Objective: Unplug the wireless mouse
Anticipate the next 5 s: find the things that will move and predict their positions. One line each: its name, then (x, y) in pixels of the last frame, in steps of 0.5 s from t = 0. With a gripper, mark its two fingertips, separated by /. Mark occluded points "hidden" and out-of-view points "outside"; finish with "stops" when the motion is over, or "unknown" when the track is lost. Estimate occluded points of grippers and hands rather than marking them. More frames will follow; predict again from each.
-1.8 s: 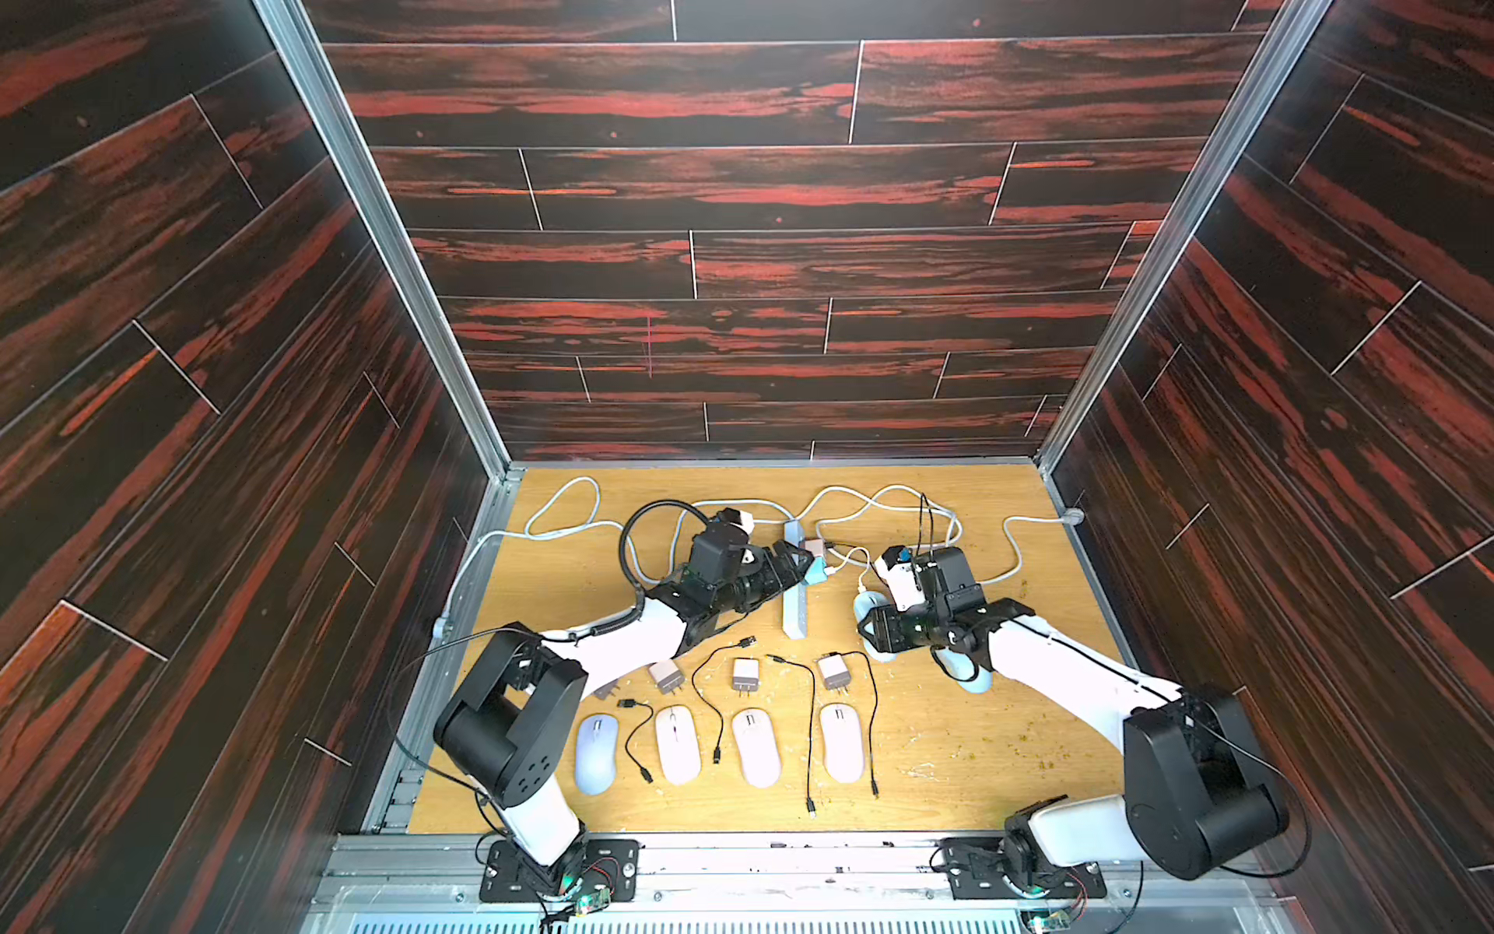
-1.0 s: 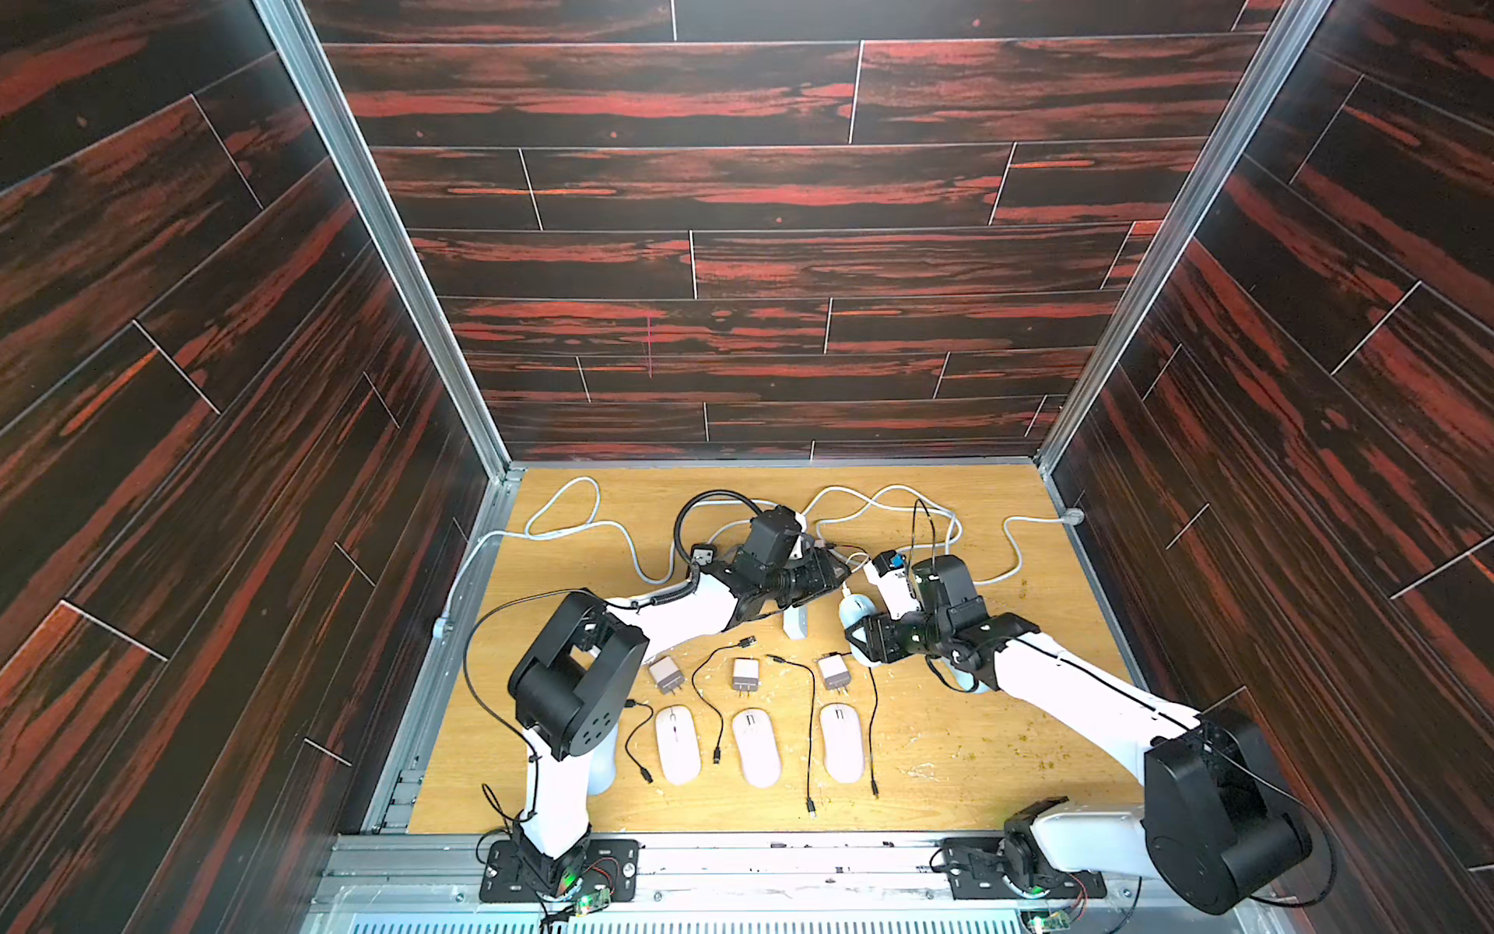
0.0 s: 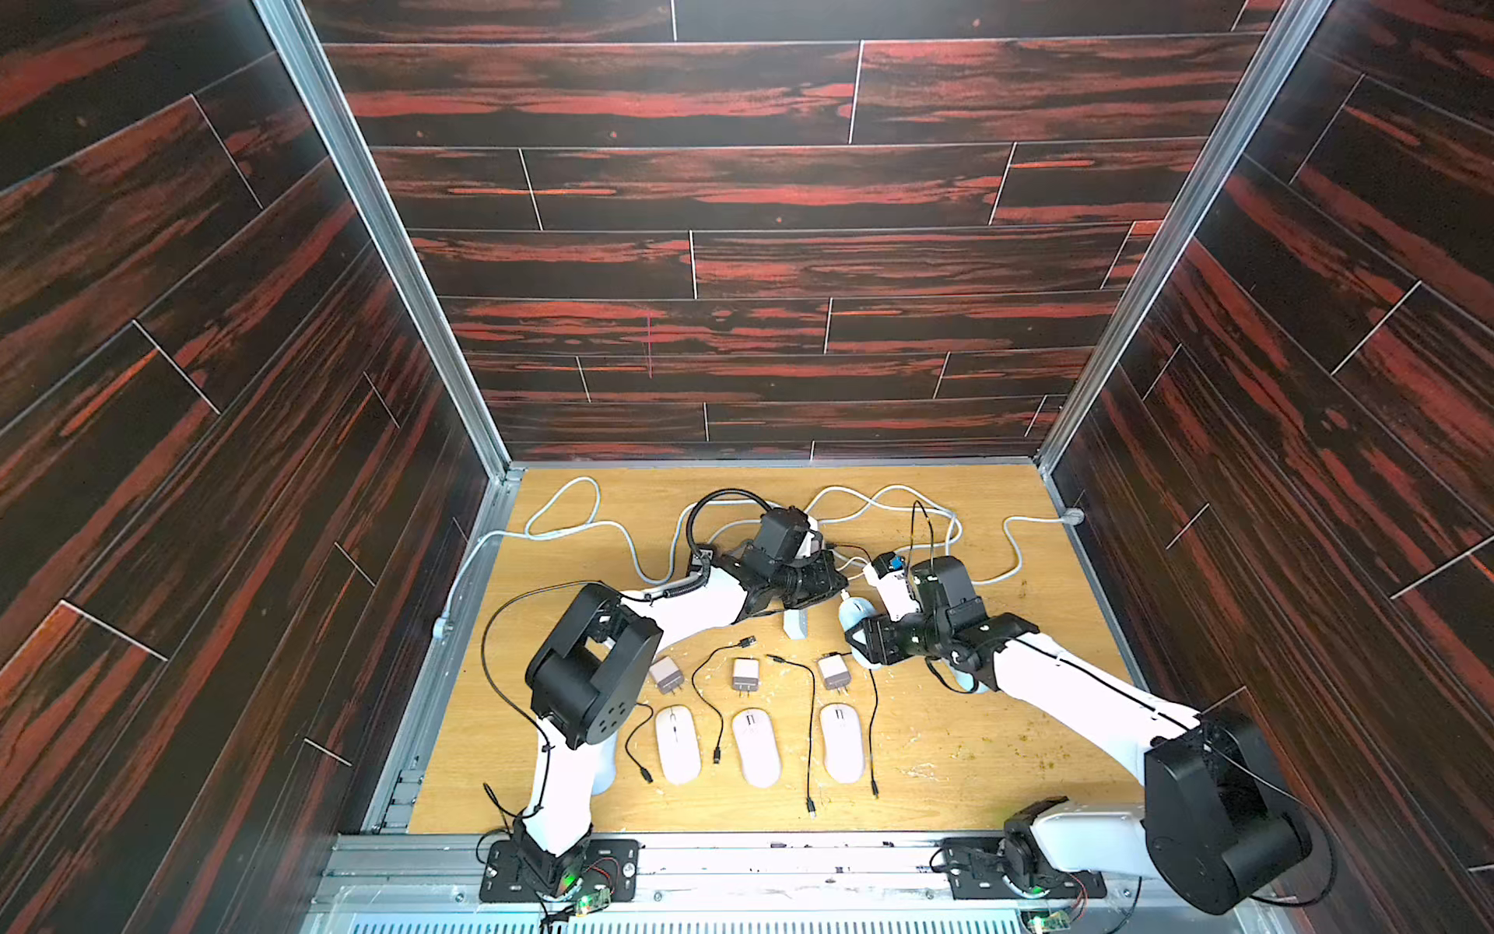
light blue wireless mouse: (861, 630) (863, 634) (863, 644) (864, 676) (885, 696) (896, 721) (906, 741) stops
robot's left gripper: (845, 583)/(846, 583) (849, 576)/(851, 576) (852, 584)/(853, 583) (836, 562)/(838, 561) (838, 562)/(840, 562) (836, 569)/(838, 568) (836, 571)/(838, 570) (834, 584)/(835, 583) (803, 597)/(817, 596) (769, 596)/(808, 595) (782, 612)/(808, 612)
robot's right gripper: (849, 630)/(874, 621) (848, 630)/(874, 623) (849, 638)/(877, 632) (840, 681)/(867, 672) (875, 697)/(907, 697) (883, 728)/(916, 730) (881, 734)/(922, 736) (885, 689)/(930, 695) (883, 597)/(915, 612) (846, 573)/(867, 587) (850, 566)/(868, 581)

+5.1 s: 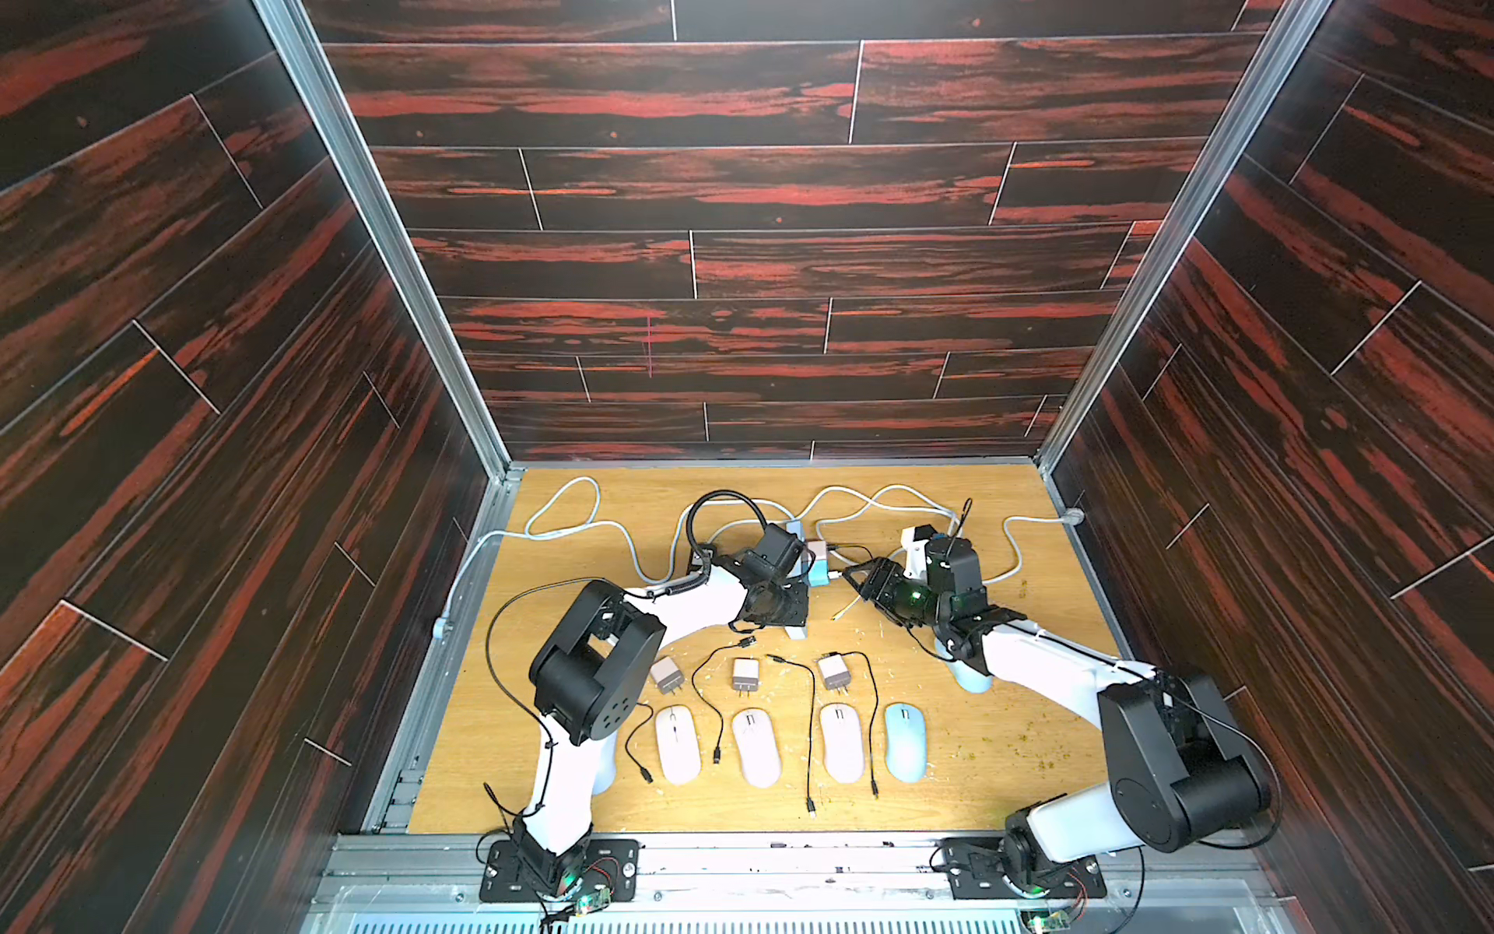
robot's right gripper: (849, 566)/(868, 581) (835, 574)/(853, 588) (827, 555)/(842, 570) (819, 561)/(829, 572) (816, 558)/(825, 568) (817, 560)/(823, 567) (821, 566)/(827, 573) stops

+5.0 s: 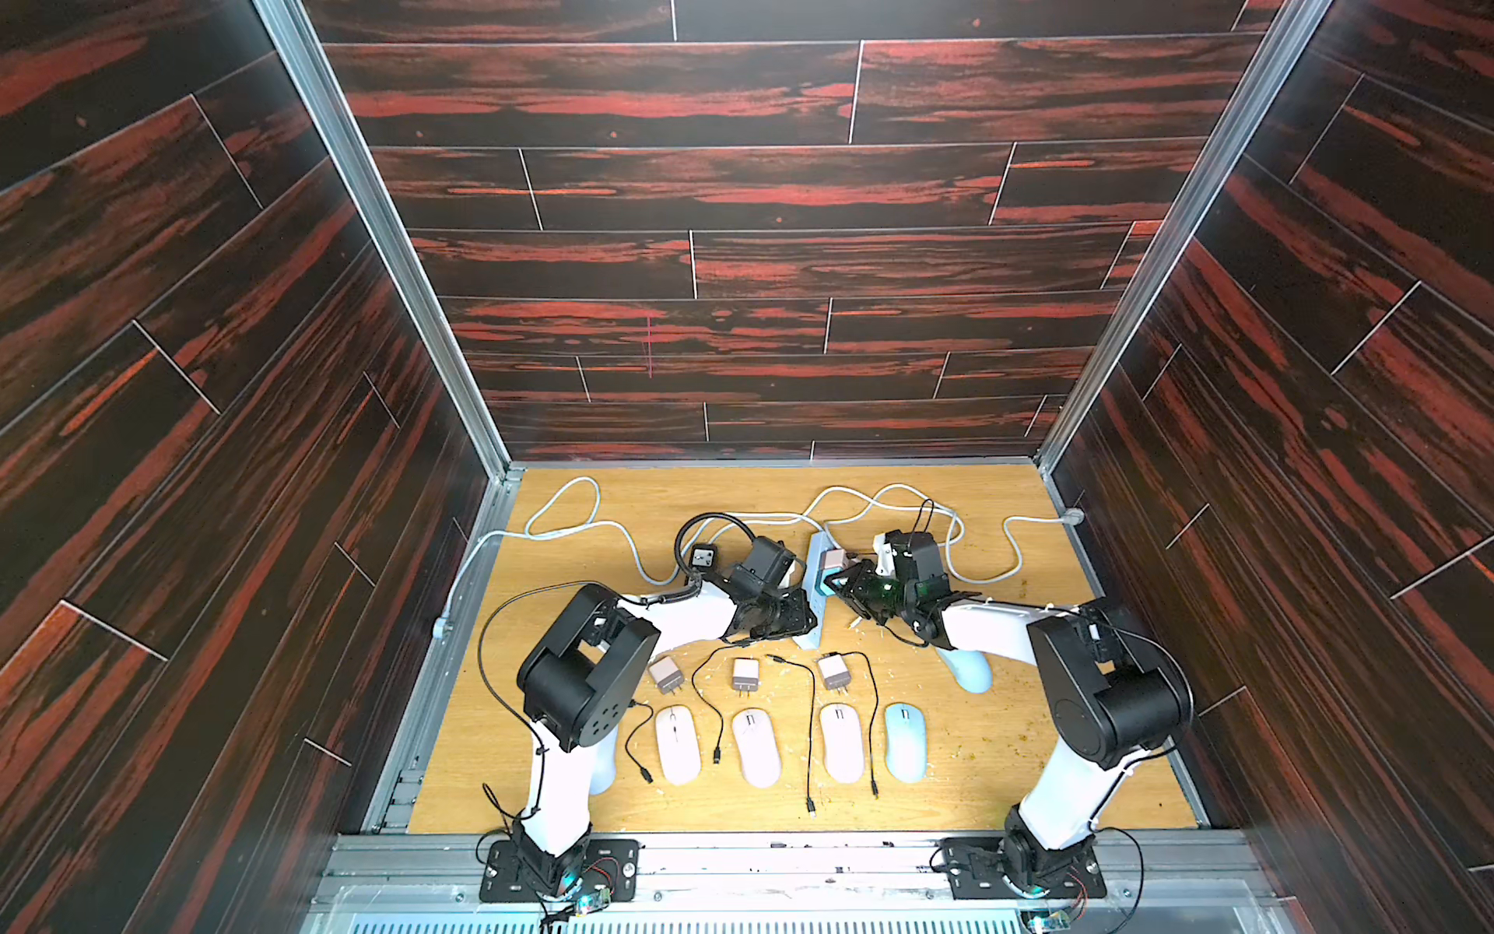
teal charger block: (833, 581) (836, 581) (835, 581) (833, 580) (838, 576) (861, 561) (870, 558) (859, 570) (844, 585) (829, 600) (829, 600)
short white charging cable: (868, 607) (871, 609) (871, 609) (871, 607) (875, 605) (898, 594) (912, 593) (904, 600) (890, 607) (875, 614) (875, 614)
pale blue power strip: (812, 588) (815, 590) (815, 591) (804, 585) (784, 574) stops
pink charger block: (833, 558) (837, 559) (837, 560) (825, 556) (803, 545) stops
short black charging cable: (892, 598) (892, 600) (891, 599) (885, 596) (870, 590) stops
robot's left gripper: (798, 624)/(813, 621) (799, 625)/(813, 622) (799, 627)/(813, 624) (800, 627)/(814, 624) (775, 609)/(788, 604) (770, 607)/(797, 600) (759, 537)/(812, 542) (805, 578)/(831, 623) (821, 578)/(841, 624) (820, 576)/(836, 610) (822, 579)/(834, 607)
robot's right gripper: (829, 573)/(836, 580) (831, 574)/(838, 582) (830, 576)/(836, 584) (831, 578)/(838, 584) (832, 571)/(839, 577) (863, 548)/(871, 552) (873, 557)/(883, 559) (859, 573)/(868, 573) (842, 588)/(850, 587) (827, 600)/(834, 598) (824, 598)/(832, 596)

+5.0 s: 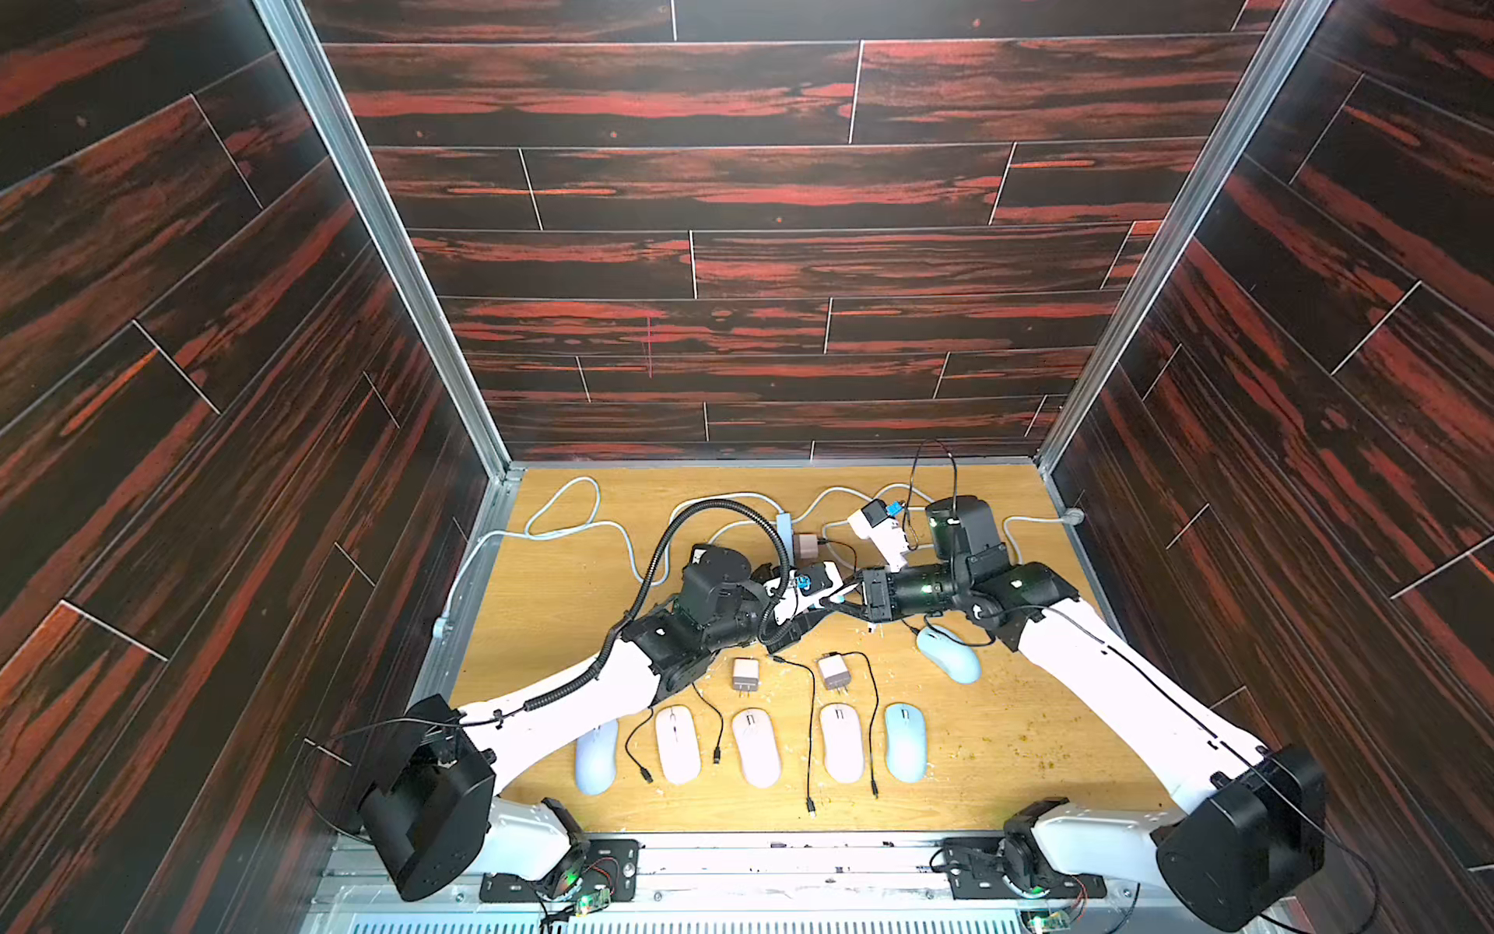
short white charging cable: (875, 614) (866, 609) (869, 609) (872, 609) (880, 612) (890, 615) (896, 618) (914, 610) (943, 598) (955, 634) (955, 719)
robot's left gripper: (822, 579)/(834, 607) (819, 575)/(832, 603) (817, 576)/(831, 604) (818, 577)/(831, 605) (818, 577)/(831, 605) (827, 577)/(839, 607) (834, 582)/(846, 613) (833, 582)/(845, 613) (796, 593)/(809, 620) (786, 571)/(805, 593) (785, 568)/(805, 589)
robot's right gripper: (824, 598)/(832, 596) (837, 584)/(858, 576) (836, 585)/(847, 582) (837, 578)/(844, 576) (843, 578)/(847, 577) (858, 579)/(862, 578) (871, 585)/(874, 585) (870, 587)/(874, 585) (941, 542)/(945, 541) (932, 601)/(937, 605) (930, 680)/(935, 684)

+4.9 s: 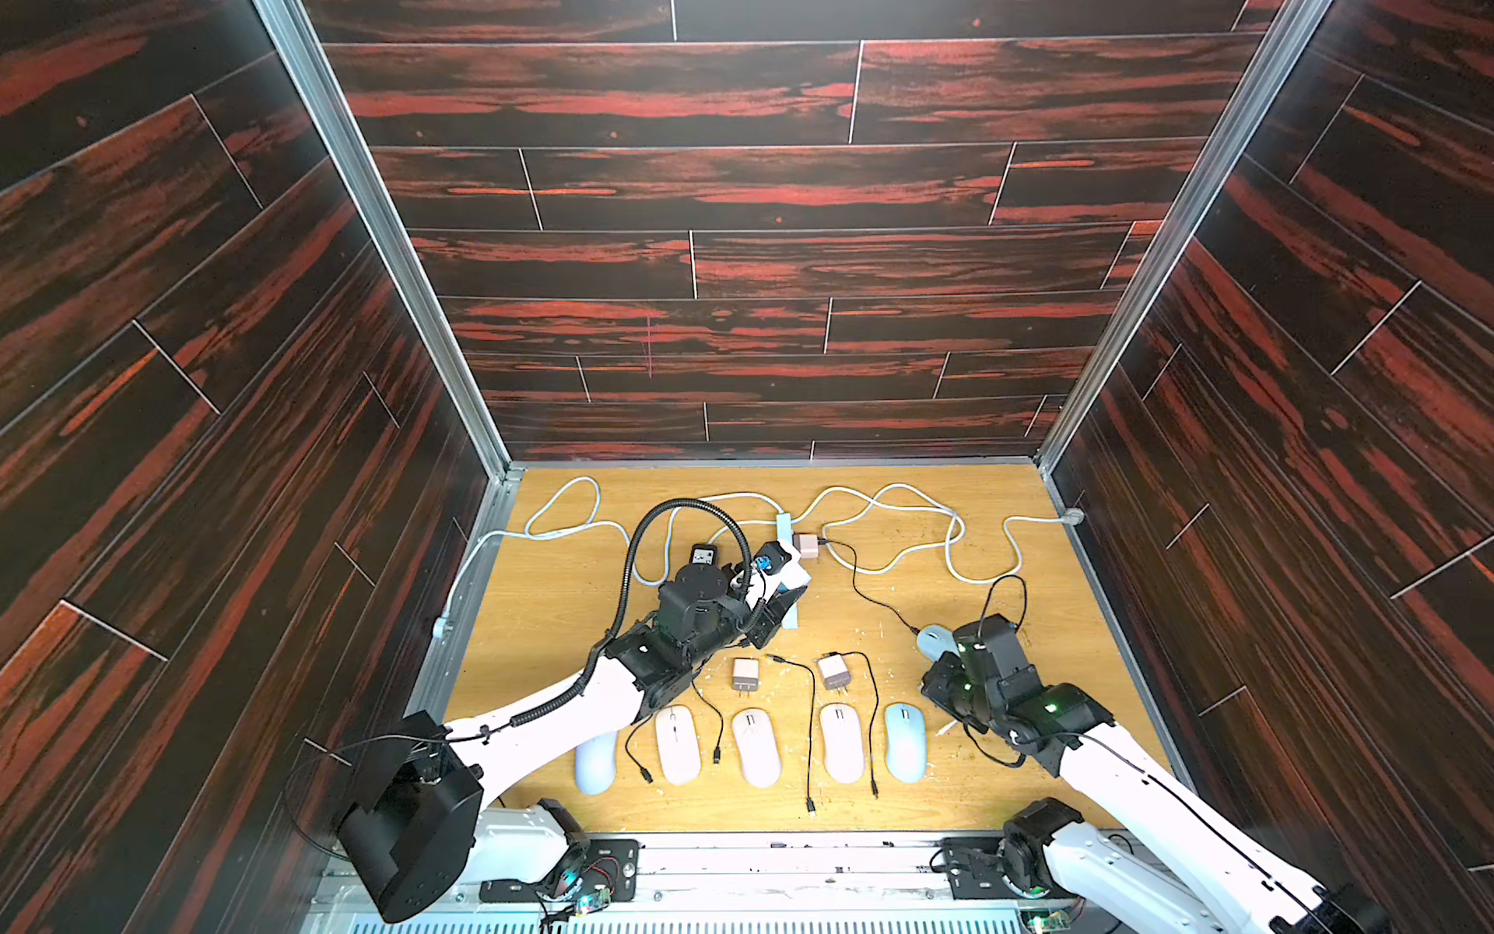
teal charger block: hidden hidden hidden hidden (838, 602) (838, 606) (838, 609) (848, 617) (888, 657) (898, 673) (897, 680)
robot's left gripper: (785, 567)/(805, 589) (788, 572)/(807, 593) (790, 576)/(809, 597) (808, 577)/(826, 597) (837, 589)/(853, 613) (842, 598)/(856, 622) (845, 600)/(859, 625) (832, 577)/(865, 632) (738, 545)/(791, 566) (707, 555)/(760, 550) (717, 562)/(768, 558)
robot's right gripper: (930, 673)/(935, 677) (937, 697)/(943, 701) (930, 693)/(950, 712) (908, 620)/(939, 633) (854, 583)/(881, 584) (844, 601)/(865, 603) (842, 600)/(855, 602) (853, 591)/(862, 592) (892, 643)/(903, 647) (900, 662)/(910, 667) (894, 663)/(914, 676)

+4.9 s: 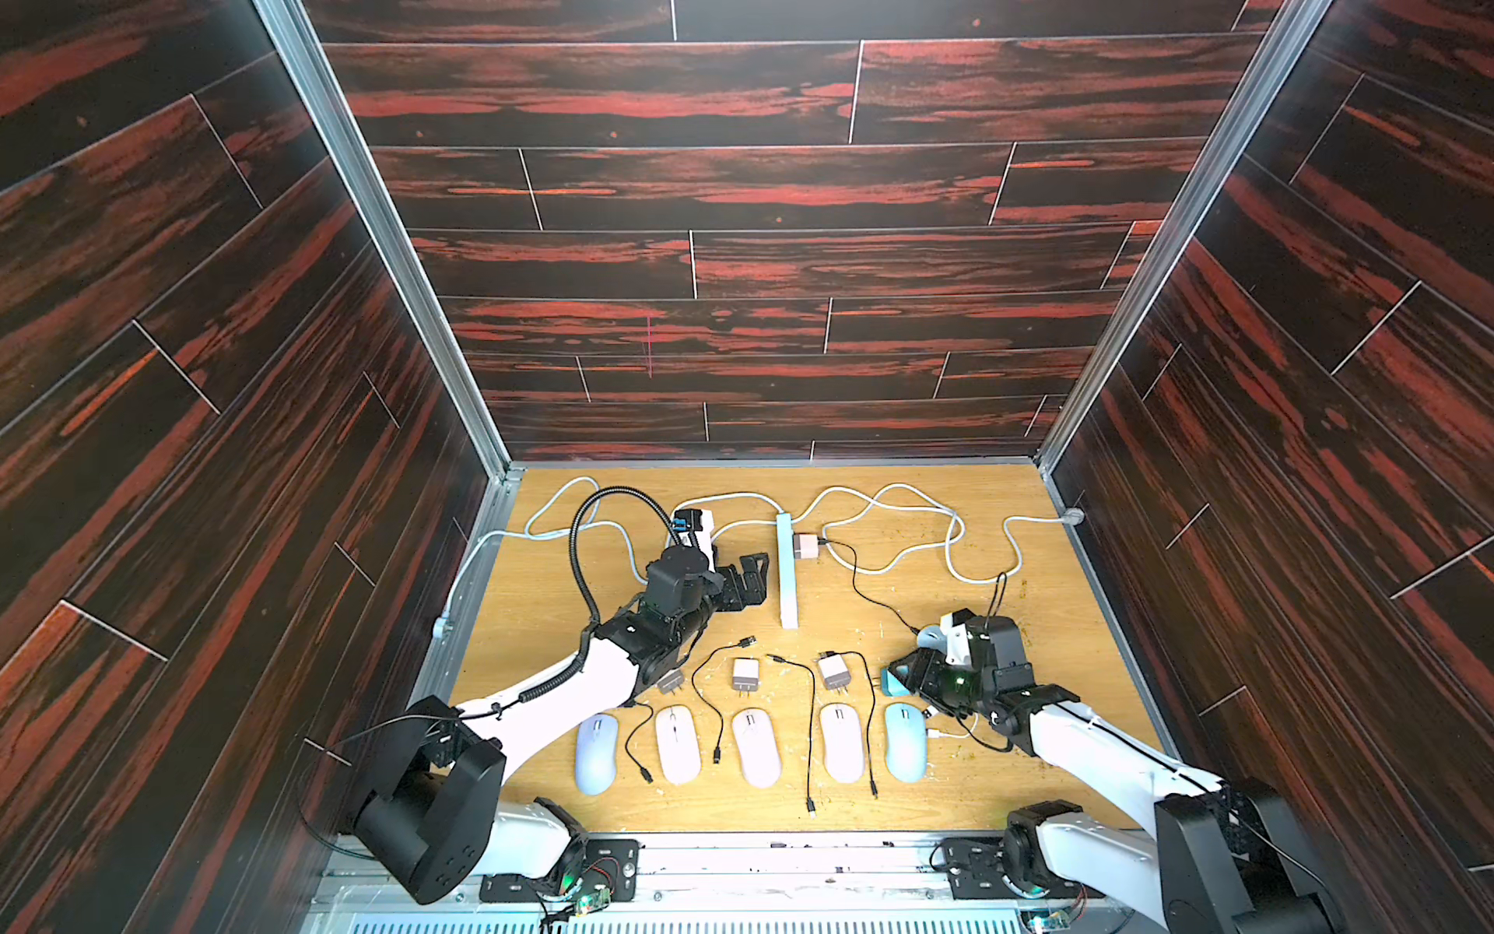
light blue wireless mouse: (948, 654) (948, 654) (948, 654) (949, 654) (953, 648) (954, 640) (932, 638) (894, 641) (866, 643) stops
robot's left gripper: (715, 563)/(767, 558) (732, 563)/(784, 560) (738, 579)/(791, 578) (730, 579)/(781, 578) (732, 583)/(782, 580) (734, 584)/(784, 578) (734, 575)/(782, 565) (761, 568)/(795, 551) (823, 592)/(848, 580) (835, 592)/(852, 583) (846, 588)/(847, 587)
robot's right gripper: (893, 662)/(913, 675) (917, 645)/(948, 661) (924, 626)/(982, 633) (931, 648)/(988, 651) (928, 647)/(981, 650) (935, 640)/(973, 644) (934, 626)/(966, 630) (869, 632)/(898, 627) (853, 650)/(881, 641) stops

